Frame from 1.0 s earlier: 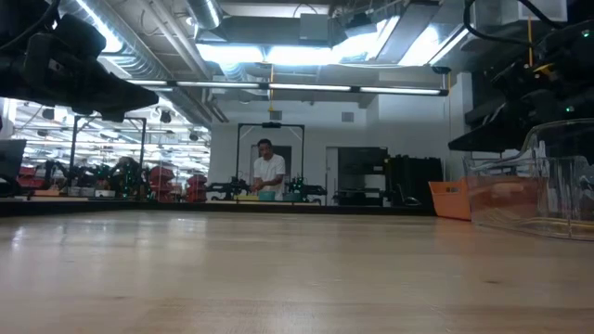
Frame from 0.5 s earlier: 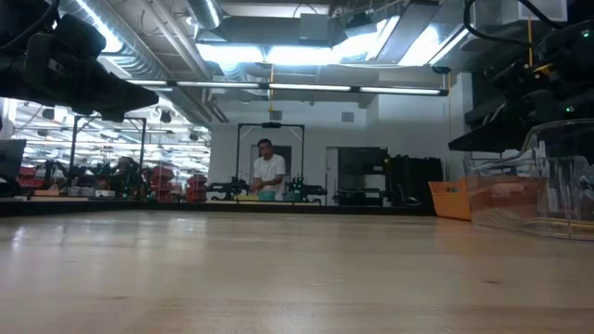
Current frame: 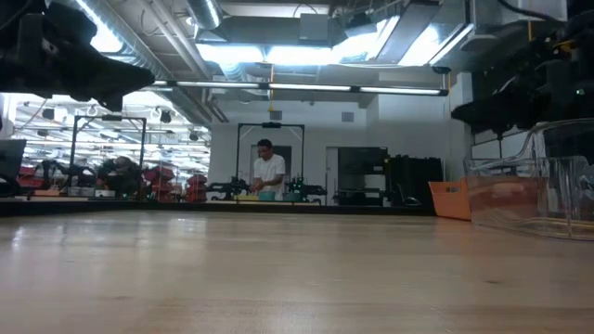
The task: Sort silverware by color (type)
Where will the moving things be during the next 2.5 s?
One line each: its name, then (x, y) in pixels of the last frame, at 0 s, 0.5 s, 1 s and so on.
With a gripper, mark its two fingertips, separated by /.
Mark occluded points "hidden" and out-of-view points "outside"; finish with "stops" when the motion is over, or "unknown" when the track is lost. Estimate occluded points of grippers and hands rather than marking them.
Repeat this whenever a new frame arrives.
robot's right gripper: (452, 117)/(449, 120) (455, 99)/(452, 103) stops

